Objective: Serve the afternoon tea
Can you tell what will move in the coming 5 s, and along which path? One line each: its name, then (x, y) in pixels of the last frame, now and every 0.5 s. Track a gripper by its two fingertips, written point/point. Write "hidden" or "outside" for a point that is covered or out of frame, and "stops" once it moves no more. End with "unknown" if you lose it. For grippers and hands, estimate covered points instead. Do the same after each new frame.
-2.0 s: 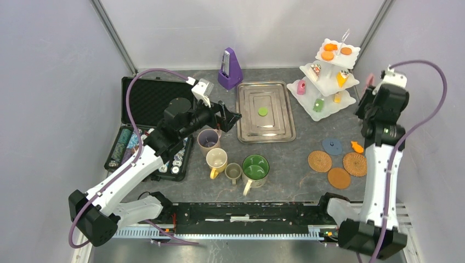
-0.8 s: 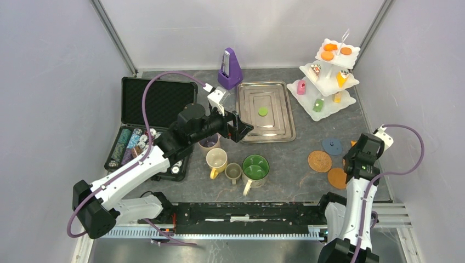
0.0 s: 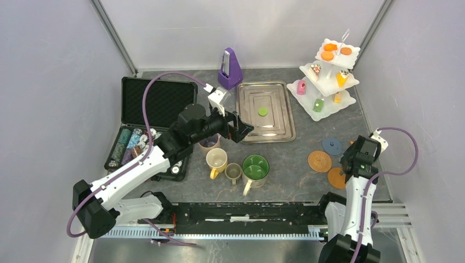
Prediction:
pink-tipped tongs: hidden (347, 155) (346, 155) (346, 150) (354, 129) (370, 73) (360, 64) (353, 68) (351, 71) (351, 70) (346, 69)
orange fish-shaped pastry: (357, 147) hidden hidden (354, 134) (359, 115) (375, 50) (361, 44) (353, 50) (351, 57) (348, 59) (346, 60)
robot's right gripper: (345, 159)/(354, 166) (340, 159)/(350, 166) (341, 159)/(348, 164) (342, 155)/(348, 159) (349, 135)/(356, 139) (366, 83)/(375, 85) (358, 72)/(366, 74) (354, 78)/(362, 80) (351, 81)/(359, 83) (349, 81)/(358, 83) (354, 71)/(366, 74)

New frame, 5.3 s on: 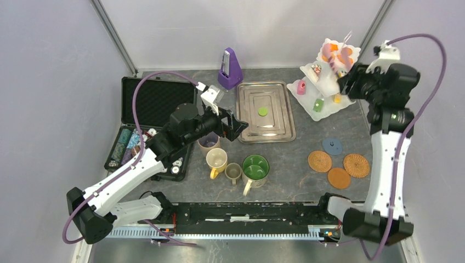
pink-tipped tongs: (340, 68) (276, 115) (275, 123) (273, 121) (270, 119) (282, 108) (324, 81) (349, 66) (346, 68) (343, 68) (342, 70)
green macaron: (262, 111) (262, 111) (263, 111) (263, 111) (262, 110) (275, 97) (324, 67) (353, 51) (348, 55) (345, 57) hidden
robot's right gripper: (339, 79)/(352, 80) (280, 123)/(289, 121) (274, 127)/(283, 125) (270, 124)/(279, 122) (269, 123)/(276, 121) (279, 111)/(287, 110) (331, 75)/(341, 75) (350, 78)/(360, 79) (339, 76)/(348, 77) (341, 75)/(350, 76) (340, 75)/(352, 76)

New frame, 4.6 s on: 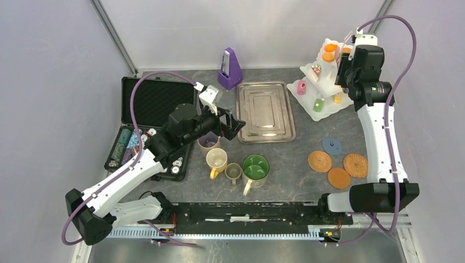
pink-tipped tongs: (343, 68) (342, 70) (320, 80) (278, 107) (266, 134) (270, 137) stops
brown wooden coaster: (320, 161) (320, 161) (320, 161) (320, 161) (320, 161) (320, 161) (320, 161) (320, 160) (321, 154) (321, 145) (320, 143)
robot's right gripper: (341, 75)/(350, 76) (339, 75)/(352, 76) (337, 77)/(350, 77) (266, 135)/(273, 132) (267, 144)/(277, 141) (267, 147)/(285, 141) (311, 133)/(332, 138) (318, 151)/(333, 157) (320, 144)/(334, 150) (324, 136)/(341, 143) (318, 141)/(333, 147)

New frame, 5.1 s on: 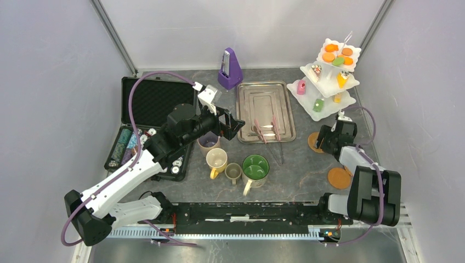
blue coaster: hidden hidden hidden (339, 134) (339, 134) hidden (340, 128) (340, 126) stops
brown wooden coaster: (319, 142) (308, 146) stops
robot's left gripper: (227, 111)/(244, 121) (227, 111)/(244, 122) (227, 111)/(244, 122) (227, 111)/(244, 121) (226, 110)/(244, 121) (227, 111)/(244, 121) (227, 111)/(244, 121) (227, 111)/(244, 121) (227, 111)/(245, 121) (209, 103)/(230, 111) (177, 93)/(201, 97)
robot's right gripper: (315, 144)/(328, 148) (306, 143)/(320, 146) (324, 134)/(337, 140) (328, 133)/(340, 137) (331, 125)/(344, 129) (327, 142)/(338, 147) (330, 133)/(340, 137) (334, 127)/(344, 131) (321, 116)/(338, 120) (262, 140)/(276, 131) (237, 162)/(245, 149)

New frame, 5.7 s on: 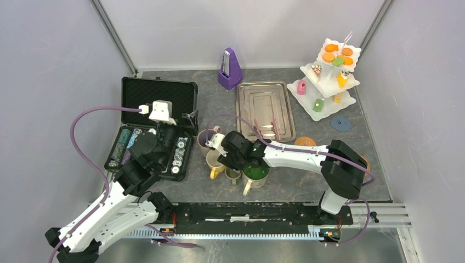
small olive cup: (233, 172) (233, 172) (232, 174) (232, 171) (232, 168) (282, 130) (330, 128) (343, 123) stops
robot's right gripper: (232, 167)/(237, 157) (231, 166)/(233, 159) (231, 169)/(232, 165) (234, 168)/(234, 168) (232, 163)/(233, 163) (295, 120)/(296, 120) (350, 138)/(351, 138) (353, 123)/(354, 123) (353, 120)/(353, 120) (350, 122)/(351, 122) (347, 117)/(356, 122)

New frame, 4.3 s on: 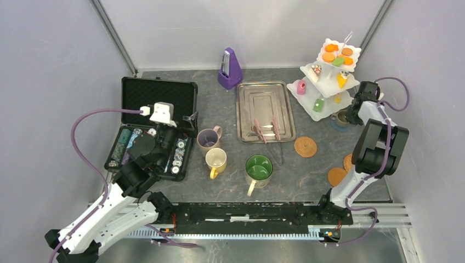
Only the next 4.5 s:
brown wooden coaster: (305, 147) (305, 147) (305, 147) (305, 147) (305, 146) (307, 140) (318, 132) (321, 128) stops
robot's left gripper: (173, 107)/(197, 111) (173, 107)/(198, 112) (175, 106)/(199, 110) (182, 76)/(208, 80) (188, 89)/(213, 94) stops
robot's right gripper: (351, 121)/(351, 122) (349, 120)/(353, 123) (347, 102)/(363, 109) (306, 144)/(314, 145) (305, 150)/(305, 150) (307, 143)/(307, 143) (321, 136)/(321, 136) (325, 132)/(325, 132) (325, 130)/(326, 130) (326, 131)/(329, 132)

